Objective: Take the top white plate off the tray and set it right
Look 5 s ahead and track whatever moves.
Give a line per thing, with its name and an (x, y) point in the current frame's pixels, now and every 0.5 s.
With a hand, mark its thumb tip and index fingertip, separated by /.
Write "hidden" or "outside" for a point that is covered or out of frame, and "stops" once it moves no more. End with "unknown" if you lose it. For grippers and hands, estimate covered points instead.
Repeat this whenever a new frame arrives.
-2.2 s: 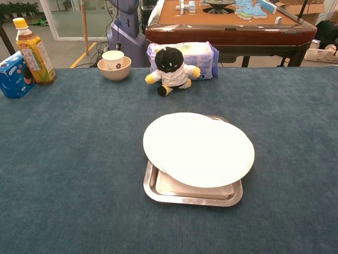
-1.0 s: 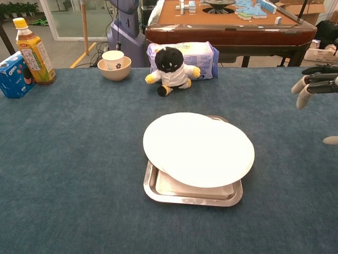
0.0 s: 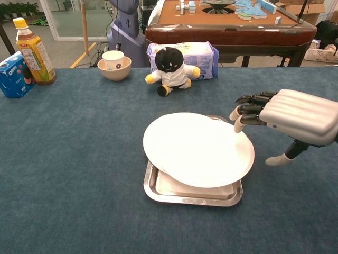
white paper plate: (205, 152) (205, 152) (203, 151) (198, 146) (195, 142) (193, 140) (191, 139) (191, 137) (192, 134) (188, 131) (184, 126)
five-fingered robot hand: (266, 162)/(237, 131) (256, 164)/(228, 135) (246, 164)/(221, 135) (237, 160)/(216, 135) (231, 156)/(217, 137) (229, 155)/(222, 141) (226, 156)/(225, 145) (225, 156)/(228, 149) (224, 156)/(230, 150) (220, 150)/(225, 144) (217, 141)/(222, 134)

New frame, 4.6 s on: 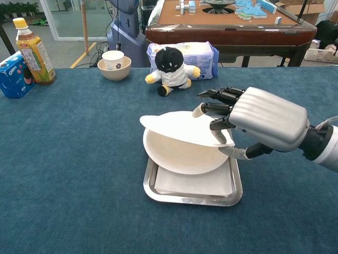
white paper plate: (187, 131) (183, 125) (184, 116) (210, 98) (248, 85) (273, 92) (275, 101) (275, 113) (273, 121) stops
five-fingered robot hand: (219, 149)/(224, 142) (216, 139)/(221, 132) (218, 127)/(224, 120) (243, 107)/(250, 101) (279, 92)/(286, 87) (298, 100)/(305, 95) (295, 108)/(302, 103) (301, 119)/(281, 98) (302, 125)/(265, 89) outside outside

